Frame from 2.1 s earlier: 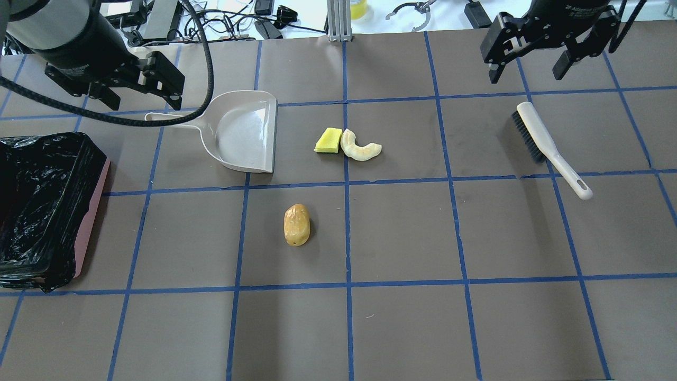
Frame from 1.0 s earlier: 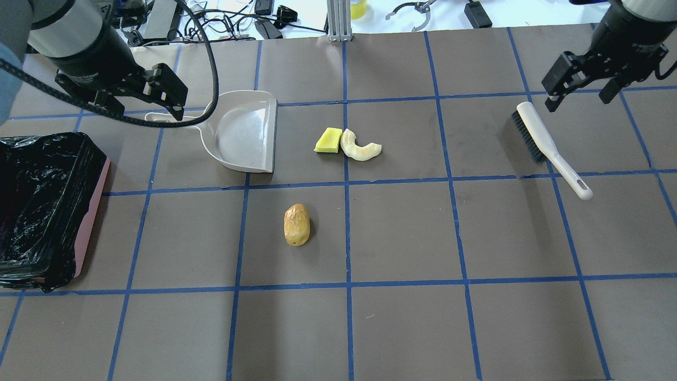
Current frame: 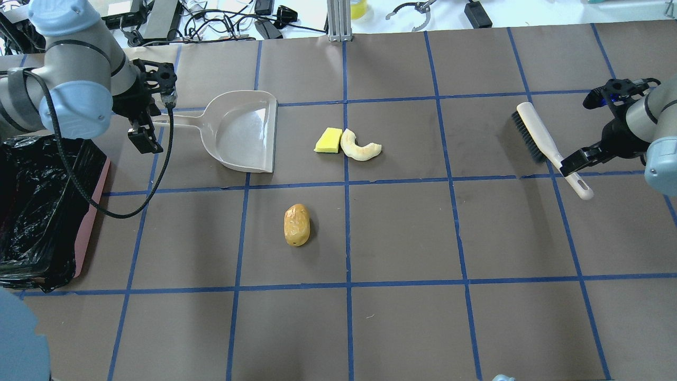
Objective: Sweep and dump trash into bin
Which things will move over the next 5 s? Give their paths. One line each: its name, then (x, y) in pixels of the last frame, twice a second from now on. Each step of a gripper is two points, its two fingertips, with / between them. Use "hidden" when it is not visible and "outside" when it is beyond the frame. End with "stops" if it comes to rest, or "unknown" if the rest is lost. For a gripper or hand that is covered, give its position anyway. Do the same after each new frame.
white hand brush with black bristles: (547, 145) (547, 145) (547, 145) (547, 145) (544, 145) (546, 134) (495, 125) (434, 126) (413, 134) (405, 139) (389, 147)
robot's left gripper: (158, 118)/(160, 151) (172, 116)/(171, 148) (177, 116)/(173, 144) (177, 121)/(175, 137) stops
robot's right gripper: (563, 172)/(598, 160) (557, 180)/(587, 168) (555, 183)/(582, 172) (555, 183)/(577, 175) (561, 180)/(570, 177) (559, 169)/(569, 166) (507, 149)/(519, 149) (431, 158)/(443, 159) (408, 166)/(419, 167) (399, 172)/(411, 174) (384, 179)/(396, 180)

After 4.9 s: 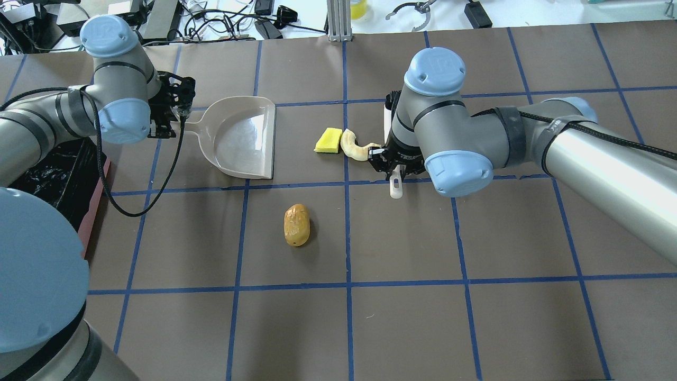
beige dustpan: (232, 137) (232, 137) (232, 137) (232, 137) (232, 137) (232, 137) (232, 137) (232, 137) (232, 138) (231, 145) (234, 176)
white hand brush with black bristles: (392, 145) (375, 154) (357, 155) (331, 151) (310, 146) (294, 141) (272, 139) (255, 147) (256, 152) (292, 145) (324, 170)
yellow sponge piece: (329, 141) (327, 140) (312, 133) (294, 119) (282, 108) (271, 100) (257, 96) (243, 99) hidden (250, 113) (253, 141)
pale curved bread piece: (360, 148) (354, 145) (337, 142) (314, 134) (297, 128) (282, 124) hidden hidden hidden (249, 138) (252, 166)
robot's left gripper: (175, 126)/(173, 137) (176, 125)/(174, 137) (176, 125)/(174, 136) (176, 125)/(174, 137) (176, 125)/(174, 137) (176, 125)/(175, 137) (176, 125)/(174, 136) (176, 125)/(174, 136) (175, 124)/(173, 135) (175, 129)/(173, 141) (178, 163)/(175, 176)
robot's right gripper: (387, 178)/(399, 179) (369, 187)/(380, 188) (345, 189)/(356, 191) (316, 181)/(326, 183) (294, 178)/(305, 180) (280, 170)/(291, 173) (258, 166)/(269, 169) (232, 178)/(243, 182) (232, 186)/(244, 189) (273, 178)/(286, 181) (312, 211)/(325, 214)

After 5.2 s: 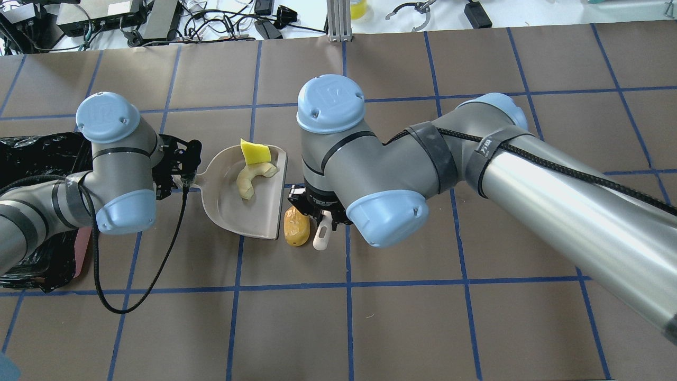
beige dustpan: (235, 189) (230, 208) (228, 214) (228, 216) (227, 215) (227, 213) (226, 212) (224, 208) (221, 203) (168, 188) (85, 166)
white hand brush with black bristles: (334, 182) (325, 223) (308, 240) (301, 247) (282, 242) (264, 246) (246, 250) (264, 237) (288, 220) (350, 192) (434, 156)
yellow sponge piece: (255, 152) (252, 171) (251, 176) (251, 177) (250, 177) (249, 175) (249, 174) (244, 168) (239, 162) (185, 147) (101, 127)
pale curved bread piece: (254, 178) (249, 197) (248, 203) (247, 204) (245, 205) (243, 201) (241, 197) (237, 192) (232, 187) (181, 174) (102, 155)
golden potato-shaped item: (297, 224) (297, 224) hidden hidden hidden hidden (243, 214) (240, 209) (235, 202) (181, 193) (95, 181)
robot's left gripper: (179, 175)/(176, 188) (171, 194)/(168, 207) (170, 200)/(167, 213) (170, 199)/(166, 213) (169, 199)/(166, 212) (169, 198)/(165, 212) (168, 197)/(165, 210) (169, 190)/(166, 204) (166, 188)/(163, 202) (147, 173)/(146, 187) (60, 140)/(62, 155)
robot's right gripper: (319, 224)/(332, 227) (313, 259)/(326, 262) (294, 275)/(307, 279) (287, 278)/(300, 281) (263, 270)/(276, 273) (232, 271)/(245, 276) (222, 282)/(234, 286) (232, 280)/(245, 284) (265, 259)/(277, 261) (324, 219)/(337, 221) (427, 170)/(440, 171)

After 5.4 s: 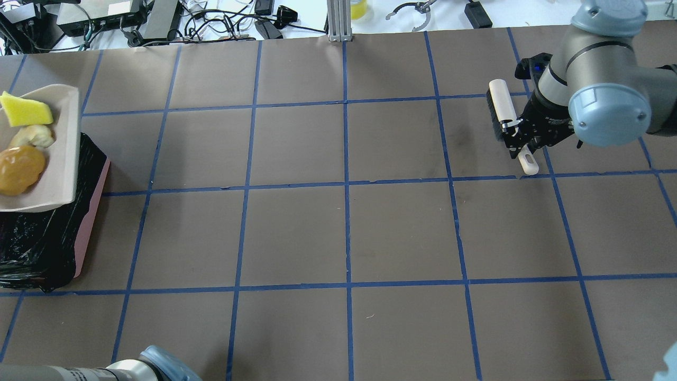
beige dustpan: (11, 146) hidden hidden hidden hidden (31, 86) (118, 59) (188, 86) (211, 107) (235, 122) (234, 128)
white hand brush with black bristles: (510, 124) (531, 128) (544, 133) (541, 137) (543, 138) (544, 141) (543, 149) stops
yellow sponge piece: (25, 109) hidden hidden (18, 188) (35, 203) (35, 203) (35, 203) (35, 203) (35, 203) (35, 203) hidden
pale curved bread piece: (32, 139) hidden hidden (8, 200) (24, 204) (24, 204) (24, 204) (24, 204) (24, 204) hidden hidden
golden potato-shaped item: (18, 170) hidden hidden (38, 222) (40, 230) (40, 230) (40, 230) (40, 230) (40, 230) hidden hidden
robot's left gripper: outside outside outside outside outside outside (45, 38)/(45, 54) (129, 83)/(129, 97) (157, 104)/(155, 117) (185, 118)/(183, 129) (179, 121)/(177, 132)
robot's right gripper: (511, 156)/(523, 156) (551, 155)/(563, 155) (547, 166)/(559, 165) (545, 169)/(557, 168) (549, 170)/(560, 169) (549, 171)/(562, 170) (546, 172)/(566, 170) (544, 172)/(567, 170) (541, 177)/(567, 175) (537, 180)/(563, 179) (543, 161)/(573, 160)

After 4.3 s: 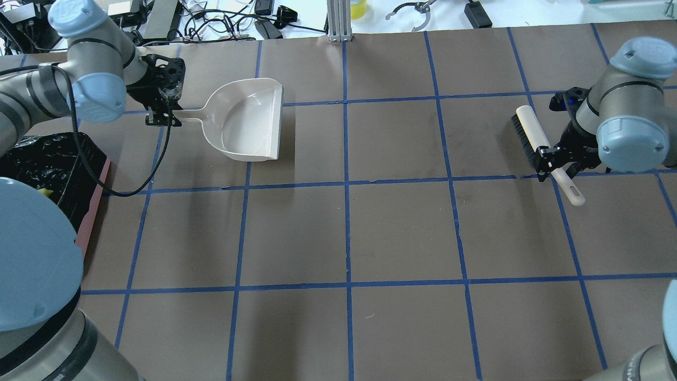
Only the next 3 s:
robot's left gripper: (181, 115)/(179, 126) (180, 121)/(178, 132) (180, 122)/(178, 133) (188, 108)/(186, 132) (192, 89)/(196, 117) (170, 119)/(192, 142) (162, 138)/(211, 143)
robot's right gripper: (539, 179)/(565, 178) (538, 173)/(566, 172) (554, 130)/(595, 128) (537, 85)/(589, 80) (471, 83)/(528, 79) (471, 99)/(529, 92) (472, 106)/(531, 98)

